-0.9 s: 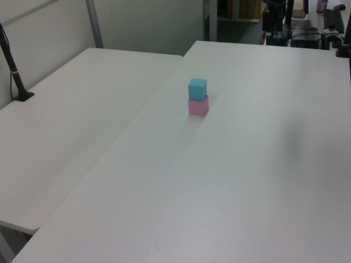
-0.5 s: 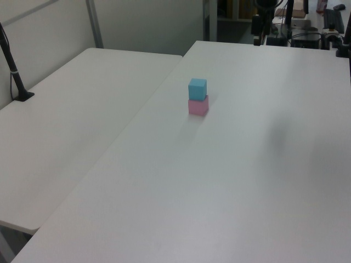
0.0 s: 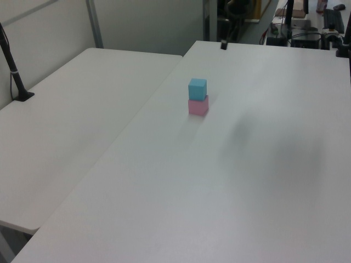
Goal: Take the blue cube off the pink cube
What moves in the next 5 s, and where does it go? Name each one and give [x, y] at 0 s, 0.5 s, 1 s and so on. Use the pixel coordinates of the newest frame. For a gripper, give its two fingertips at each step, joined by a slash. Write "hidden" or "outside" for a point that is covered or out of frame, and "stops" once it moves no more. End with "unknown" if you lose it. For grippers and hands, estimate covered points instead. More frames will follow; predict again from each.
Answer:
blue cube: [197, 89] [197, 89] [198, 90] [198, 90] [197, 90] [197, 90] [197, 88] [208, 81] [246, 115] [258, 141] [261, 154]
gripper: [235, 39]/[225, 48] [204, 58]/[193, 67] [198, 76]/[188, 87] [198, 80]/[190, 92] [196, 79]/[187, 92] [196, 72]/[188, 85] [201, 84]/[195, 97] [209, 78]/[205, 86] [249, 113]/[247, 122] [260, 137]/[259, 148] [264, 149]/[262, 160]

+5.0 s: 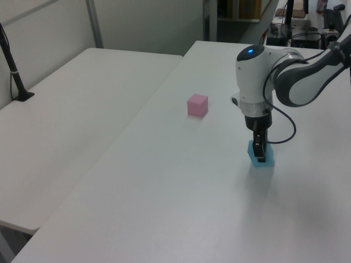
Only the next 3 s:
gripper: [264, 148]/[262, 160] [265, 140]/[263, 159] [263, 60]/[257, 73] [269, 39]/[261, 50] stops

